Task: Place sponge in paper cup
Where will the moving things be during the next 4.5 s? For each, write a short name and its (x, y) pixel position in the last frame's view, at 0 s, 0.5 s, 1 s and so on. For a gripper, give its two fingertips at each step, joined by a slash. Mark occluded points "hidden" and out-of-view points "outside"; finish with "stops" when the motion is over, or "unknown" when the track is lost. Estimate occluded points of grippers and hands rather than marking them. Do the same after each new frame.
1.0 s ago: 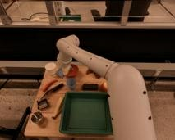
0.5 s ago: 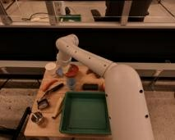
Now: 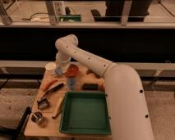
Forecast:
blue sponge: (59, 71) (55, 72) (53, 69) (51, 67) (49, 66) (47, 66) (46, 65) stops
robot's right gripper: (60, 69)/(59, 68) (55, 70)/(54, 69) (53, 67)/(52, 66) (52, 64)/(51, 63) (48, 63)/(47, 63) (47, 63)/(46, 62) (46, 64)/(45, 63) (46, 64)/(45, 63) (49, 67)/(40, 60) (52, 69)/(39, 58)

